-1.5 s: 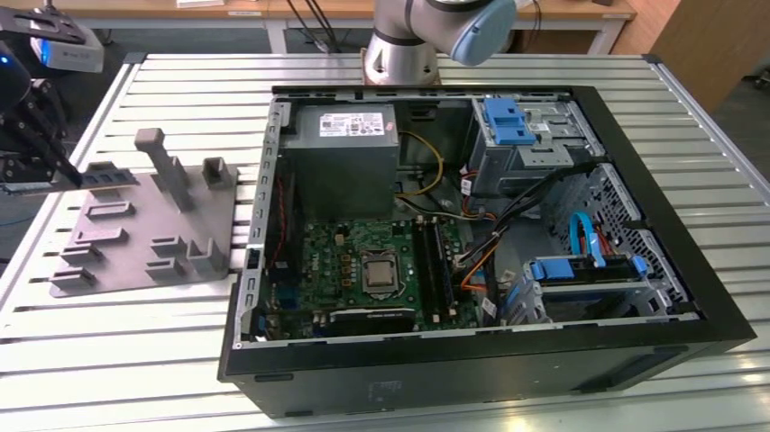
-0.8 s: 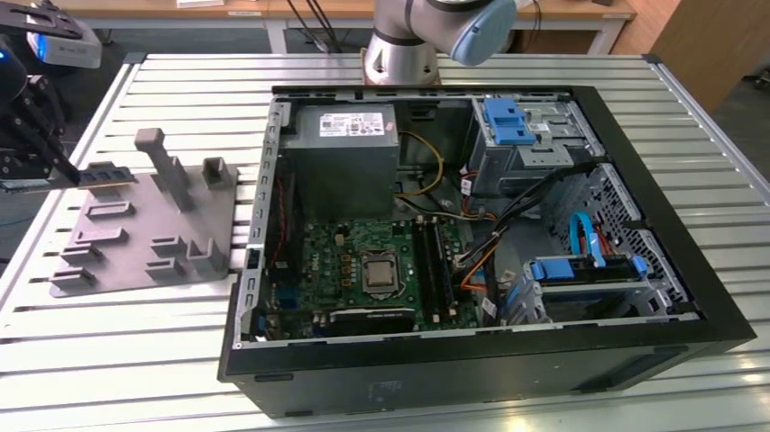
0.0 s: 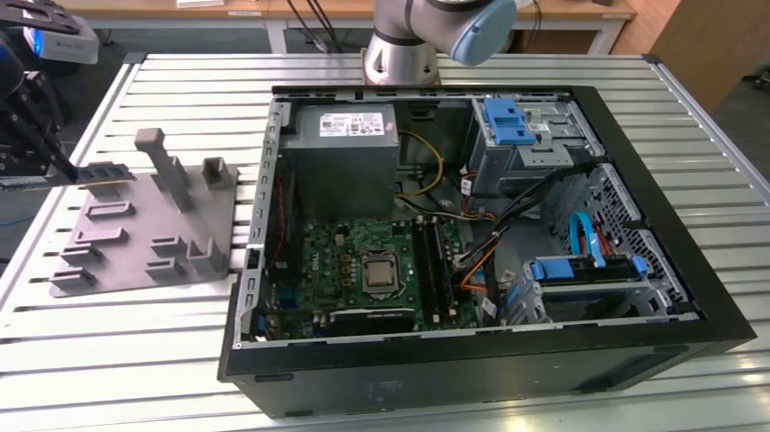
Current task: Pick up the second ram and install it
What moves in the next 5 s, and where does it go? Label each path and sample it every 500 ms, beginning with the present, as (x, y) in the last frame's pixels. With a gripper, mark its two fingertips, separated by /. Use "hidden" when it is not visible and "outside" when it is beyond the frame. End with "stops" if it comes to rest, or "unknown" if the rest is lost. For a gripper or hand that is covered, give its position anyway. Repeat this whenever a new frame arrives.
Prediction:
RAM stick: (60, 178) (58, 176) (55, 174) (53, 172) (51, 170) (49, 168) (47, 166) (44, 162) (38, 157) (31, 148) (25, 141)
gripper: (73, 185)/(72, 188) (71, 183)/(70, 186) (70, 182)/(69, 185) (68, 180)/(67, 183) (67, 178)/(66, 181) (65, 176)/(64, 179) (62, 173)/(61, 176) (60, 171)/(59, 174) (56, 166)/(55, 169) (49, 159)/(48, 162) (39, 148)/(38, 151)

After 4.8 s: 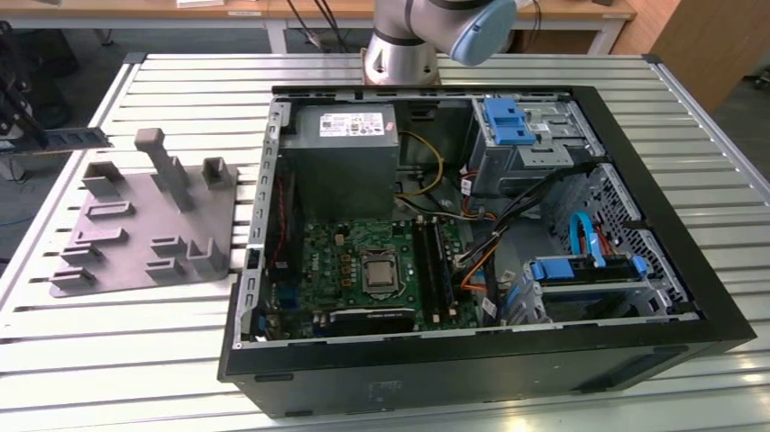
RAM stick: (26, 143) (23, 137) (20, 131) (17, 126) (13, 120) (23, 118) (42, 118) (51, 117) (58, 116) (63, 116) (68, 116)
gripper: (44, 152)/(42, 156) (34, 142)/(33, 145) (26, 132)/(24, 136) (23, 129)/(21, 132) (24, 129)/(22, 132) (41, 128)/(40, 132) (59, 128)/(58, 131) (67, 128)/(66, 131) (71, 127)/(70, 131) (75, 127)/(74, 131) (79, 127)/(78, 130)

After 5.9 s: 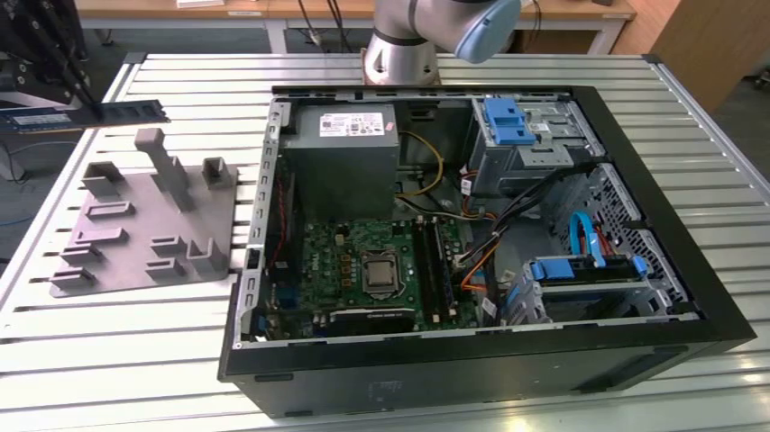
RAM stick: (83, 116) (92, 116) (100, 116) (105, 115) (112, 115) (119, 115) (126, 115) (133, 115) (143, 115) (155, 115) (171, 114)
gripper: (97, 127)/(96, 130) (105, 126)/(104, 130) (111, 126)/(110, 130) (116, 126)/(115, 129) (122, 126)/(121, 129) (129, 126)/(128, 129) (136, 125)/(135, 129) (144, 125)/(143, 129) (152, 125)/(152, 128) (164, 125)/(163, 128) (179, 124)/(179, 128)

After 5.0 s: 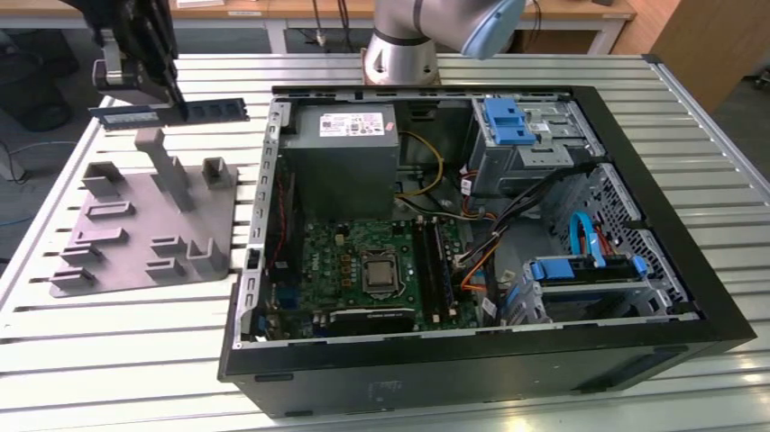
RAM stick: (171, 114) (186, 114) (199, 114) (211, 113) (222, 113) (232, 113) (242, 113) (252, 113) (264, 112) (276, 112) (288, 112)
gripper: (179, 124)/(179, 128) (194, 124)/(194, 127) (207, 124)/(207, 127) (219, 123)/(219, 126) (230, 123)/(229, 126) (240, 123)/(239, 126) (249, 122)/(248, 126) (258, 122)/(258, 125) (269, 122)/(269, 125) (281, 121)/(281, 125) (293, 121)/(293, 124)

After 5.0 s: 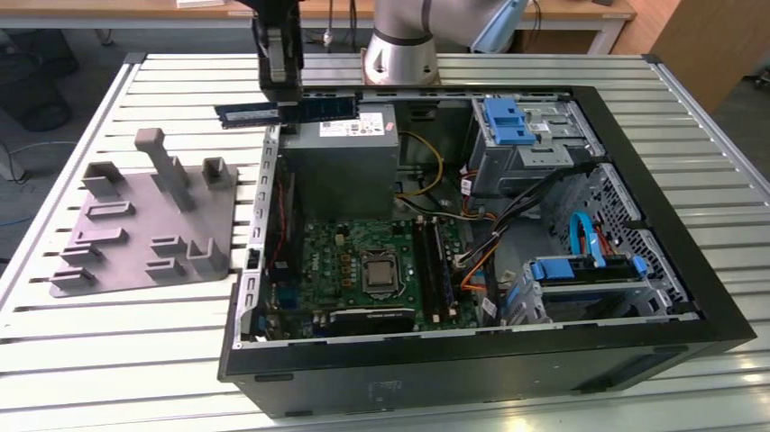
RAM stick: (288, 112) (300, 112) (313, 112) (329, 112) (345, 112) (363, 112) (381, 112) (398, 112) (413, 112) (420, 112) (423, 112)
gripper: (293, 121)/(293, 124) (305, 121)/(305, 124) (317, 121)/(318, 124) (333, 120)/(333, 123) (349, 120)/(349, 123) (367, 120)/(368, 123) (384, 120)/(385, 123) (400, 120)/(401, 123) (414, 119)/(415, 122) (424, 119)/(425, 122) (424, 119)/(425, 122)

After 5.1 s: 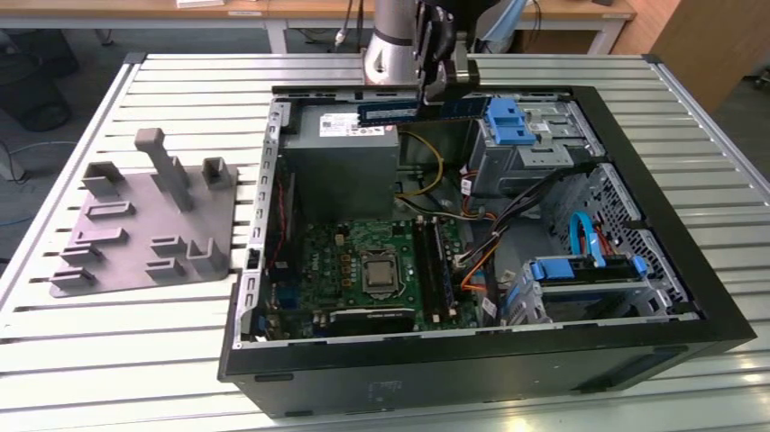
RAM stick: (424, 112) (424, 113) (425, 118) (425, 121) (426, 124) (426, 125) (426, 128) (426, 130) stops
gripper: (424, 119)/(425, 122) (424, 120)/(425, 124) (425, 126)/(425, 129) (425, 130)/(426, 133) (426, 131)/(426, 134) (426, 133)/(426, 136) (426, 136)/(426, 139) (425, 138)/(426, 141) stops

